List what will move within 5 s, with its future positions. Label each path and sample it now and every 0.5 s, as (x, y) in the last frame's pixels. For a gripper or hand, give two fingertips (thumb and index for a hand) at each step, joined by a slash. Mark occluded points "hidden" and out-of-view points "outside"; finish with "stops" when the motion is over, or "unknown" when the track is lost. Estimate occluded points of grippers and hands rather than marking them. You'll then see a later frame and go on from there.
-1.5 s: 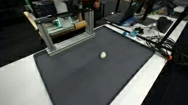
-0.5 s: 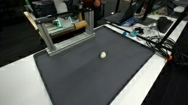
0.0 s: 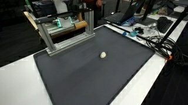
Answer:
human hand: (97, 6)/(98, 7) (97, 7)/(99, 8) (97, 8)/(99, 9) (94, 8)/(96, 10) (93, 8)/(94, 9) (94, 10)/(96, 11) (93, 10)/(95, 11) stops
gripper: (71, 3)/(79, 4) (71, 3)/(79, 4) outside outside outside outside outside outside (72, 4)/(82, 4) stops

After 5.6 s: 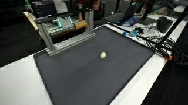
wooden dough roller: (80, 22) (80, 22) (80, 22) (80, 22) (81, 22) (81, 22) (82, 22) (86, 23) (90, 24) (93, 25) (101, 29)
human hand: (93, 9)/(95, 10) (93, 9)/(95, 10) (93, 9)/(94, 10) (93, 9)/(94, 10) (93, 9)/(94, 10) (93, 9)/(95, 10) (93, 9)/(95, 10) (95, 8)/(97, 9) (103, 10)/(105, 12) (109, 12)/(111, 13) (110, 11)/(112, 13)
gripper: (76, 4)/(86, 2) (73, 4)/(84, 2) (73, 4)/(84, 3) (74, 6)/(84, 4) (74, 6)/(83, 5) (74, 7)/(82, 5) (76, 7)/(81, 6) (80, 6)/(86, 5) (87, 8)/(93, 7) (87, 7)/(92, 7) (98, 7)/(104, 7)

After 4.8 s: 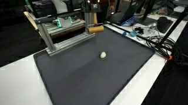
wooden dough roller: (96, 25) (108, 34) (108, 40) (104, 44) (103, 46) (103, 47) (103, 49) (103, 50) (102, 50) (102, 48) (103, 45)
gripper: (91, 7)/(97, 7) (106, 15)/(111, 15) (108, 25)/(114, 24) (101, 29)/(106, 28) (100, 31)/(106, 30) (101, 32)/(107, 31) (102, 36)/(107, 35) (101, 37)/(107, 36) (101, 36)/(106, 35) stops

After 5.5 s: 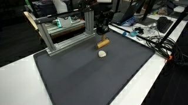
wooden dough roller: (103, 42) (104, 45) (104, 48) (103, 50) (105, 53) (106, 56) (107, 52) (106, 47) (106, 43) (105, 37) (106, 30)
gripper: (101, 30)/(106, 28) (103, 32)/(108, 30) (101, 35)/(107, 34) (102, 38)/(108, 37) (104, 39)/(110, 39) (105, 44)/(112, 43) (106, 44)/(113, 43) (106, 31)/(112, 30) (103, 38)/(109, 37) (101, 36)/(106, 35) (107, 12)/(112, 10)

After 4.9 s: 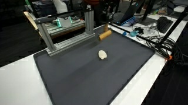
wooden dough roller: (105, 33) (106, 31) (106, 34) (106, 36) (102, 39) (106, 41) (109, 43) (106, 45) (100, 51) (101, 52) (102, 53)
human hand: outside (110, 11)/(111, 12) (107, 8)/(108, 10) (104, 8)/(106, 9) (102, 8)/(103, 9) outside outside outside outside outside outside
gripper: (105, 17)/(110, 15) (111, 18)/(113, 17) (111, 19)/(114, 17) (110, 21)/(110, 18) (106, 24)/(105, 21) (109, 25)/(108, 22) (111, 28)/(109, 25) (109, 29)/(107, 26) (104, 37)/(102, 34) (109, 38)/(107, 35) (108, 40)/(106, 37)

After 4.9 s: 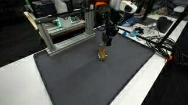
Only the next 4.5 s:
wooden dough roller: (102, 53) (102, 53) (101, 53) (99, 52) (106, 40) (106, 47) (102, 50) (101, 52) stops
gripper: (108, 40)/(106, 37) (108, 40)/(107, 37) (105, 41)/(105, 37) (104, 38)/(104, 35) (109, 20)/(108, 17) (106, 33)/(106, 29) (99, 37)/(98, 33) (99, 39)/(99, 35) (100, 39)/(99, 36) (101, 39)/(100, 36)

